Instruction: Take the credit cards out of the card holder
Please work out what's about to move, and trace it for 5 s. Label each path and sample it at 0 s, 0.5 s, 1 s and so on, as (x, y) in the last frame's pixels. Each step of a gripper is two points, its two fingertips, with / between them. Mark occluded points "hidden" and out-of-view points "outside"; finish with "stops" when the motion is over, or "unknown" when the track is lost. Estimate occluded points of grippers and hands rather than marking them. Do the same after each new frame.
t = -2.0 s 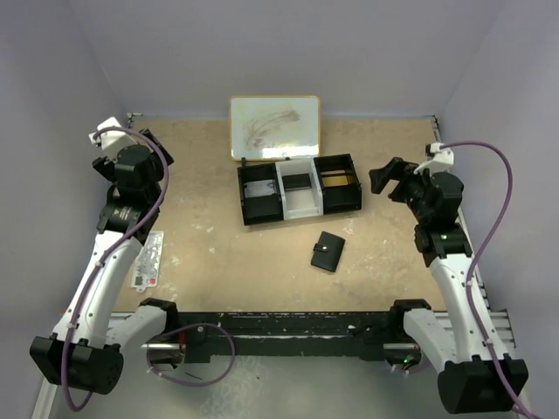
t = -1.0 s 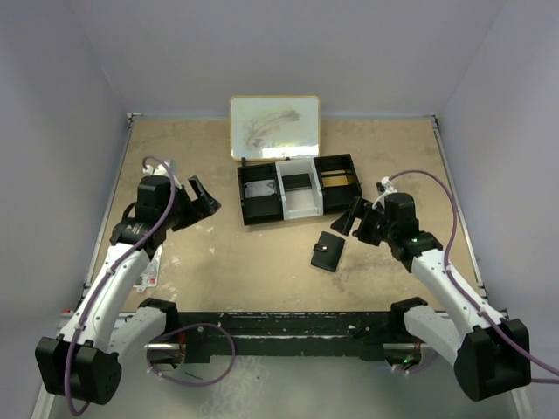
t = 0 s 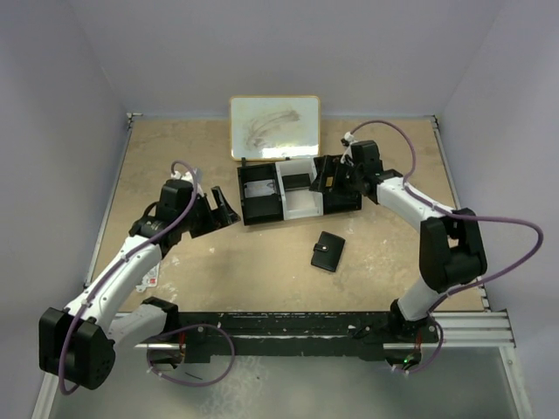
black card holder: (328, 251) (328, 251) (328, 251) (328, 251) (322, 254) (310, 261) (306, 263) stops
black and white three-compartment tray: (300, 189) (288, 186) stops
robot's left gripper: (217, 227)/(240, 219) (222, 236)/(245, 228) (239, 241)/(263, 237) (250, 248)/(274, 246) (262, 249)/(285, 249) (275, 251)/(297, 253) (297, 259)/(310, 263) (296, 259)/(301, 262) (295, 259)/(296, 259) (278, 254)/(287, 257) (282, 259)/(284, 259)
robot's right gripper: (310, 189)/(331, 193) (287, 192)/(308, 193) (316, 192)/(341, 196) (333, 241)/(348, 249) (331, 244)/(338, 248) (316, 254)/(319, 255) (313, 256)/(316, 257) stops

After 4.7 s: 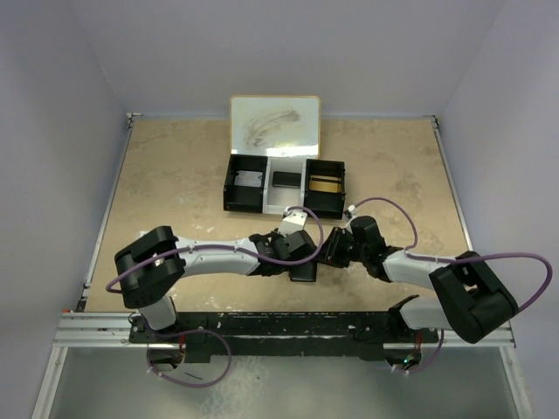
black card holder: (304, 264) (302, 263) (302, 261) (302, 260) (301, 260) (289, 256) (283, 258) (279, 259) stops
robot's left gripper: (281, 256)/(289, 258) (285, 255)/(286, 256) (287, 252)/(288, 253) (289, 250)/(290, 250) (288, 250)/(290, 251) (285, 241)/(286, 242) (261, 249)/(263, 249) (242, 257)/(243, 257) stops
robot's right gripper: (311, 257)/(315, 258) (311, 255)/(316, 258) (313, 243)/(326, 248) (301, 248)/(318, 253) (291, 250)/(312, 253) (307, 253)/(319, 255) (295, 248)/(309, 251) (277, 252)/(289, 254) (281, 252)/(296, 255) stops

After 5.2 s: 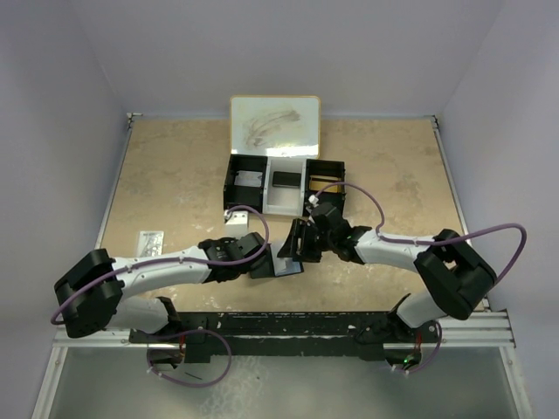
robot's left gripper: (240, 261)/(242, 261) (241, 262)/(243, 262) (242, 263)/(243, 263) (240, 264)/(241, 264) (232, 259)/(245, 256) (239, 263)/(252, 258) (247, 266)/(258, 262) (248, 269)/(254, 268) stops
robot's right gripper: (278, 255)/(292, 258) (272, 257)/(284, 261) (258, 252)/(270, 255) (254, 259)/(266, 262) (258, 252)/(267, 254) (257, 255)/(261, 255) (256, 257)/(264, 258) (267, 248)/(276, 248) (300, 248)/(311, 249) (292, 256)/(301, 256) (290, 256)/(298, 256)

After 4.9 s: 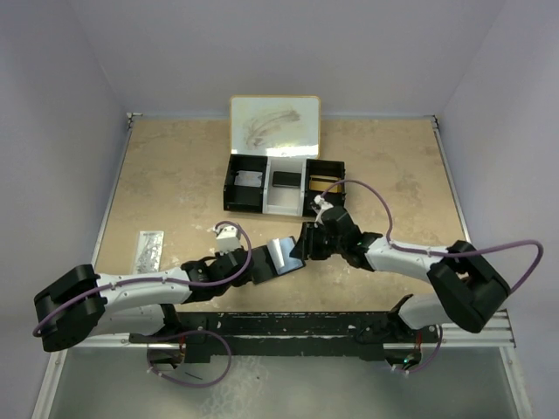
robot's right gripper: (290, 255)/(298, 255) (284, 261)/(293, 261) (280, 259)/(291, 258) (282, 257)/(294, 255) (278, 258)/(292, 256) (278, 258)/(294, 257) (281, 259)/(300, 257) (280, 258)/(294, 256) (277, 256)/(288, 254) (266, 254)/(273, 253) (265, 255)/(272, 254)

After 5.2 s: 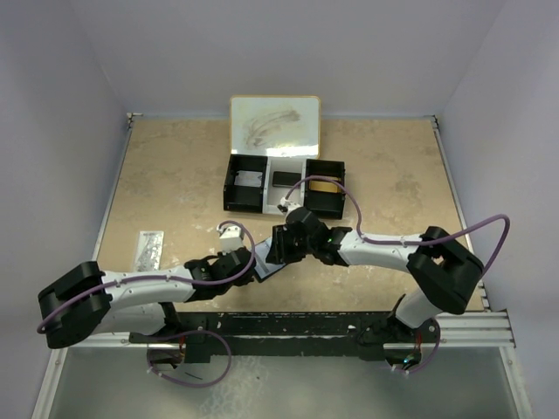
robot's left gripper: (250, 269)/(251, 269) (243, 268)/(250, 267) (246, 258)/(259, 256) (246, 260)/(260, 259) (244, 259)/(259, 257) (244, 248)/(259, 247) (240, 241)/(251, 241) (249, 251)/(253, 251) (254, 264)/(259, 264) (247, 253)/(253, 252) (241, 250)/(249, 248)
robot's right gripper: (267, 260)/(274, 258) (271, 260)/(280, 259) (278, 245)/(288, 245) (289, 249)/(299, 249) (281, 277)/(291, 278) (272, 259)/(282, 260) (260, 256)/(266, 257) (270, 252)/(274, 254) (273, 256)/(273, 256) (276, 253)/(277, 253) (277, 257)/(277, 257)

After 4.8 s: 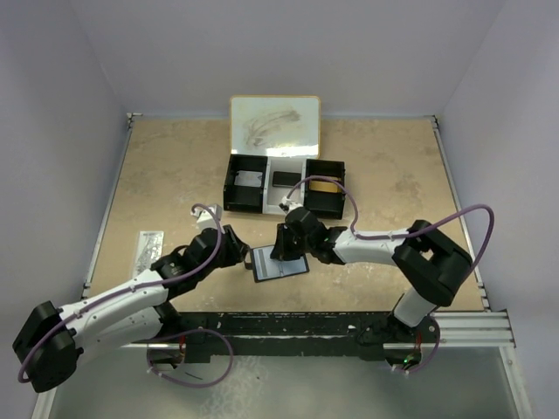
robot's left gripper: (241, 249)/(248, 247) (249, 255)/(257, 254) (256, 260)/(266, 258) (257, 262)/(265, 260) (259, 263)/(267, 260) (258, 262)/(266, 260) (256, 263)/(265, 261) (261, 262)/(267, 261) (265, 261)/(271, 260) (270, 259)/(279, 258) (274, 259)/(282, 259)

